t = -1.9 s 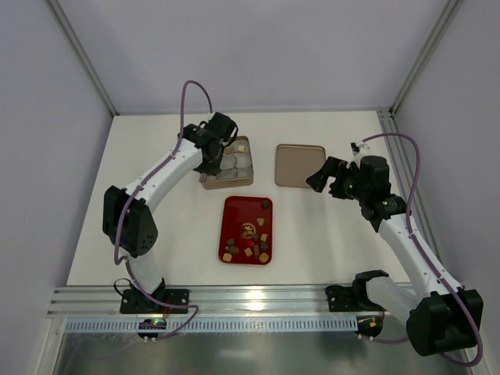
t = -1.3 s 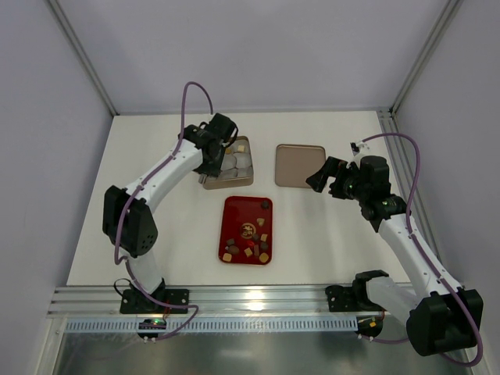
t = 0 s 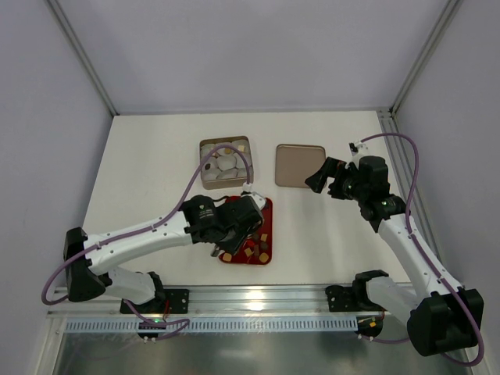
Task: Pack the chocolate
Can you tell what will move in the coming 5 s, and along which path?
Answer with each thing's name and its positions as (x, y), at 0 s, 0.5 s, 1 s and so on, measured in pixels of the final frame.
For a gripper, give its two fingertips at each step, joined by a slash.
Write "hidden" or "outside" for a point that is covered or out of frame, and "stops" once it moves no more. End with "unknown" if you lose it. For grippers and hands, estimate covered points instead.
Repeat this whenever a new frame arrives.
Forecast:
metal tongs: (236, 240) (236, 245) (236, 246) (237, 246) (238, 245) (237, 240) (230, 211) (221, 175) (219, 164) stops
robot's left gripper: (228, 241)/(236, 246) (229, 245)/(237, 251) (229, 247)/(237, 253) (230, 247)/(238, 253) (233, 247)/(238, 251) (230, 241)/(235, 245) (226, 219)/(231, 222) (217, 175)/(223, 177) (217, 173)/(222, 174) (215, 170)/(225, 172) (215, 164)/(224, 165)

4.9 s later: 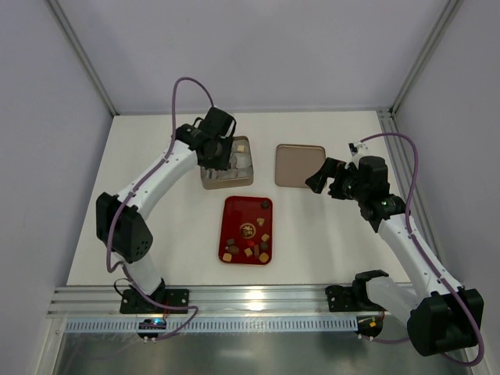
metal tongs: (219, 159) (232, 193) (238, 231) (242, 237) (246, 241) (241, 222) (233, 194) (227, 167) (227, 159) stops
caramel square chocolate: (266, 237) (266, 237) (266, 237) hidden hidden hidden hidden hidden hidden hidden (240, 166)
robot's left gripper: (215, 166)/(224, 167) (222, 193)/(232, 197) (228, 234)/(237, 239) (235, 242)/(244, 248) (237, 245)/(244, 251) (240, 246)/(244, 249) (236, 229)/(240, 232) (224, 171)/(229, 173) (229, 168)/(234, 169) stops

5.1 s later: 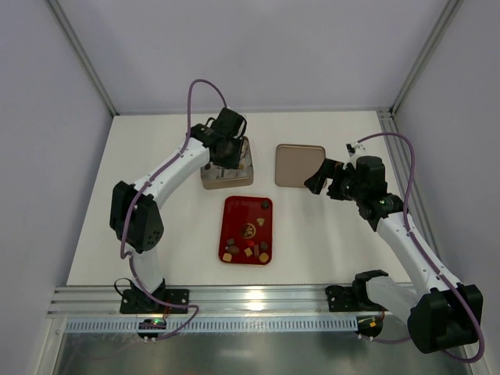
metal tongs: (229, 159) (228, 159) (226, 188) (224, 218) (223, 241) (224, 244) (225, 245) (224, 245) (228, 242) (228, 236) (228, 237)
robot's left gripper: (229, 165)/(236, 167) (228, 166)/(235, 167) (222, 203)/(230, 207) (213, 239)/(220, 244) (216, 245)/(223, 251) (217, 248)/(223, 254) (217, 249)/(224, 255) (216, 250)/(222, 256) (220, 248)/(226, 254) (219, 242)/(225, 248) (220, 241)/(226, 247)

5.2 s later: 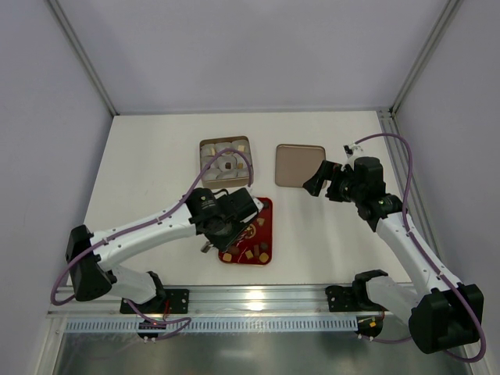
metal tongs: (228, 237) (228, 235) (228, 227) (228, 207) (231, 174) (233, 166) stops
robot's left gripper: (220, 242)/(225, 247) (221, 240)/(226, 244) (222, 236)/(226, 240) (220, 212)/(226, 215) (225, 181)/(230, 183) (229, 176)/(234, 178) stops

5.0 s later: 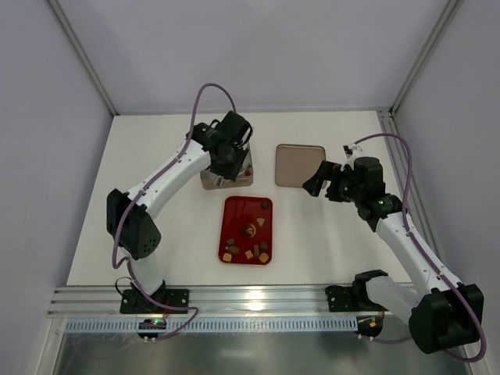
metal tongs: (233, 167) (210, 155) (168, 145) (155, 154) (156, 162) (157, 167) stops
robot's left gripper: (226, 177)/(234, 180) (215, 165)/(223, 167) (158, 160)/(166, 157) (154, 167)/(164, 163) (156, 184)/(171, 177) (151, 178)/(171, 168) (202, 154)/(224, 150) (248, 167)/(267, 166) (263, 171)/(280, 168) (265, 168)/(282, 166) (266, 159)/(283, 158)
robot's right gripper: (305, 185)/(326, 189) (304, 185)/(326, 189) (302, 187)/(323, 191) (301, 187)/(322, 192) (301, 189)/(322, 194) (302, 187)/(323, 193) (313, 163)/(335, 171) (320, 166)/(333, 173) (319, 166)/(327, 170) (322, 168)/(323, 169) (322, 169)/(322, 169)

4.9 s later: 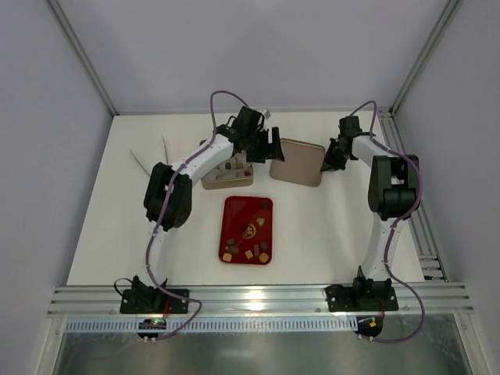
tan tin lid: (298, 162) (297, 161) (297, 161) (299, 162) (297, 160) (296, 156) (291, 158) (274, 151) (273, 146) (274, 146) (270, 148)
robot's left gripper: (267, 161)/(283, 159) (268, 155)/(284, 153) (266, 161)/(282, 159) (271, 161)/(285, 158) (277, 160)/(287, 157) (282, 154)/(285, 153) (280, 152)/(281, 152) (263, 148)/(264, 148) (258, 143)/(259, 142) (256, 144)/(257, 144) (254, 144)/(259, 140)
robot's right gripper: (322, 169)/(322, 169) (321, 168)/(321, 168) (320, 168)/(320, 168) (324, 169)/(324, 169) (321, 169)/(321, 169) (319, 171)/(319, 171) (311, 169)/(315, 171) (295, 157)/(309, 158) (262, 175)/(280, 161) (269, 166)/(280, 155) (271, 157)/(272, 156)

